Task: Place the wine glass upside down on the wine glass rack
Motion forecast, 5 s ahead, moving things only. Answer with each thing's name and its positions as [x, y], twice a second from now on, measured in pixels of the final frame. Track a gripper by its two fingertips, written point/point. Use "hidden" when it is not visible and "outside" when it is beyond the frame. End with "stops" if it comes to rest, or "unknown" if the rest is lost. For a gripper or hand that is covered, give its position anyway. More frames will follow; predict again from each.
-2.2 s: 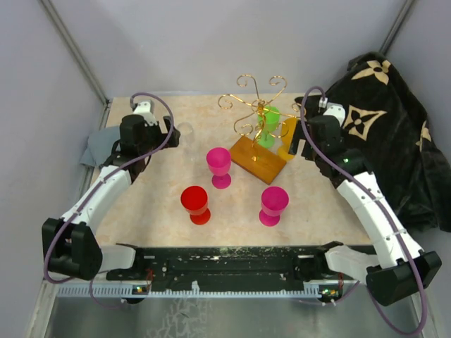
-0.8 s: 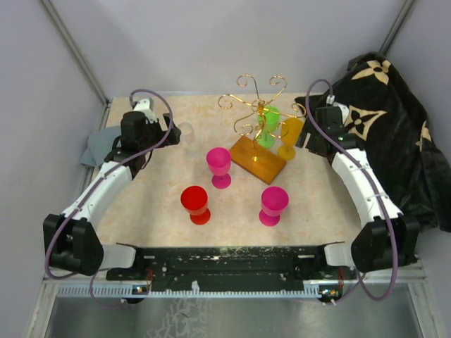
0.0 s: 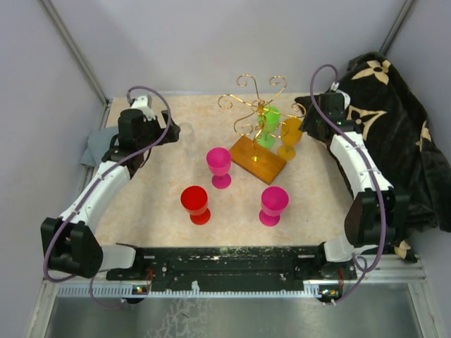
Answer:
yellow wine glass: [290, 137] [291, 137] [294, 138] [308, 122] [329, 96] [311, 60] [275, 58] [267, 74] [267, 76] [264, 77] [261, 79]
robot's left gripper: [157, 131]/[179, 128] [157, 133]/[179, 129] [157, 133]/[179, 129] [158, 134]/[179, 130] [160, 134]/[181, 129] [160, 114]/[181, 111] [175, 85]/[189, 88] [199, 82]/[194, 86] [209, 86]/[192, 87] [220, 89]/[201, 89] [218, 92]/[217, 92]
robot's right gripper: [304, 128]/[317, 134] [302, 132]/[309, 135] [308, 135]/[308, 135] [323, 127]/[323, 127] [349, 99]/[349, 99] [337, 64]/[337, 64] [288, 52]/[288, 52] [278, 65]/[278, 65] [277, 66]/[277, 66] [272, 67]/[272, 67] [268, 68]/[268, 68]

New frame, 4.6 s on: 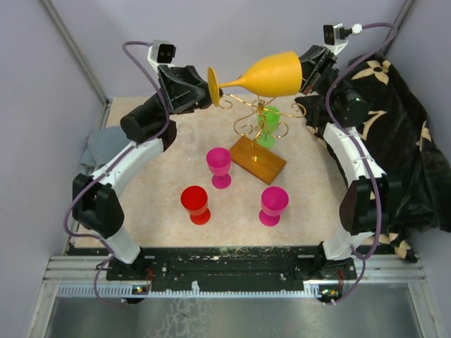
yellow wine glass: [263, 77] [260, 80] [241, 69] [218, 59] [198, 58] [205, 69] [218, 78] [230, 86] [241, 88] stops
robot's left gripper: [221, 90]/[205, 91] [218, 93]/[218, 93] [210, 88]/[210, 88] [182, 66]/[182, 66] [188, 57]/[188, 57] [200, 71]/[200, 71] [217, 77]/[217, 77] [230, 85]/[230, 85] [240, 85]/[240, 85] stops
robot's right gripper: [271, 67]/[271, 67] [267, 69]/[267, 69] [269, 70]/[266, 69] [282, 76]/[280, 75] [284, 85]/[285, 83] [285, 91]/[287, 90] [285, 95]/[287, 94] [285, 96]/[287, 95] [285, 97]/[287, 97] [285, 99]/[287, 98] [284, 101]/[286, 101]

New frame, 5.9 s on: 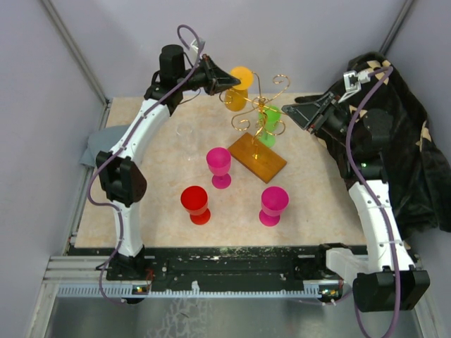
yellow wine glass: [238, 89] [239, 86] [242, 91] [246, 91] [248, 92] [246, 93] [246, 91] stops
robot's left gripper: [240, 83]/[240, 83] [241, 77]/[241, 77] [245, 82]/[245, 82] [248, 80]/[248, 80] stops
robot's right gripper: [284, 106]/[286, 105] [284, 110]/[286, 110] [284, 112]/[285, 112] [284, 114]/[286, 113] [284, 115]/[286, 114] [283, 117]/[285, 117] [283, 117]/[285, 117] [284, 116]/[286, 116] [281, 82]/[284, 83] [267, 63]/[270, 66] [256, 76]/[259, 78]

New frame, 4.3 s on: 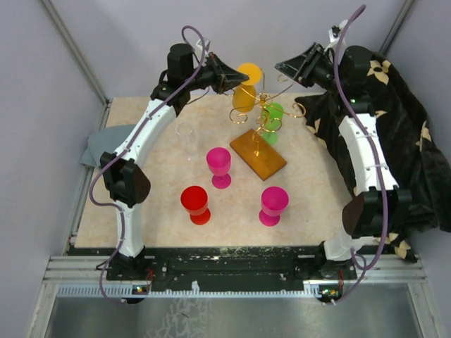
yellow wine glass: [246, 88] [245, 89] [245, 87] [247, 83] [252, 83] [257, 84] [259, 83] [260, 81] [260, 78] [256, 74] [250, 75]
robot's left gripper: [249, 78]/[249, 78] [249, 79]/[249, 79] [249, 78]/[249, 78] [247, 78]/[248, 77] [245, 83]/[247, 78] [240, 82]/[243, 77] [239, 81]/[241, 75] stops
robot's right gripper: [276, 66]/[279, 68] [257, 75]/[260, 78] [256, 77]/[256, 78] [255, 77]/[255, 77] [254, 81]/[254, 81] [261, 82]/[261, 82] [269, 77]/[269, 77] [267, 75]/[267, 75] [265, 70]/[265, 70] [263, 67]/[263, 67] [256, 68]/[256, 68]

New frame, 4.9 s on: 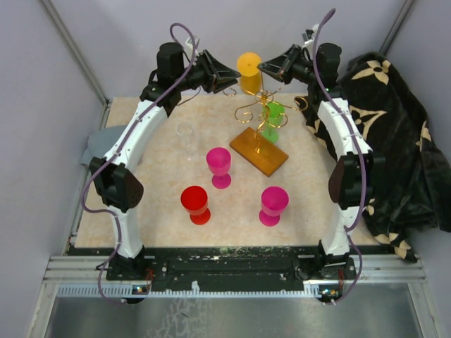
yellow wine glass: [250, 73] [250, 83] [247, 95] stops
robot's left gripper: [237, 80]/[240, 75] [237, 81]/[240, 75] [236, 82]/[239, 76] [223, 77]/[226, 72] [189, 86]/[194, 81] [174, 105]/[182, 102] [172, 118]/[182, 117] [172, 117]/[183, 116] [174, 111]/[184, 108] stops
robot's right gripper: [257, 67]/[257, 67] [252, 73]/[253, 74] [254, 74]/[257, 77] [297, 59]/[300, 61] [313, 88]/[317, 91] [313, 93]/[317, 96] [311, 96]/[314, 99] [310, 106]/[313, 109] [293, 104]/[297, 107] [285, 109]/[289, 112] [280, 111]/[285, 114]

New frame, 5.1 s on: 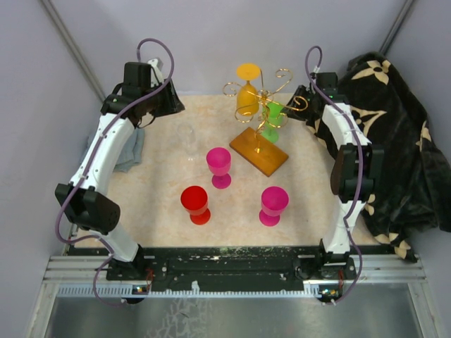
green wine glass: [272, 120] [274, 120] [276, 116] [279, 117] [289, 108] [308, 91] [330, 54] [290, 39] [275, 58] [267, 69] [261, 76]
robot's left gripper: [173, 110]/[183, 107] [172, 110]/[183, 107] [172, 111]/[183, 108] [172, 111]/[183, 108] [172, 110]/[183, 108] [173, 110]/[183, 107] [178, 105]/[188, 102] [197, 77]/[200, 73] [198, 62]/[188, 58] [212, 70]/[196, 69] [216, 74]/[207, 73]
robot's right gripper: [281, 113]/[285, 115] [287, 114]/[287, 114] [291, 118]/[291, 118] [293, 121]/[293, 121] [302, 110]/[302, 110] [323, 95]/[323, 95] [352, 67]/[352, 67] [313, 50]/[313, 50] [292, 61]/[292, 61] [281, 71]/[281, 71] [275, 74]/[275, 74]

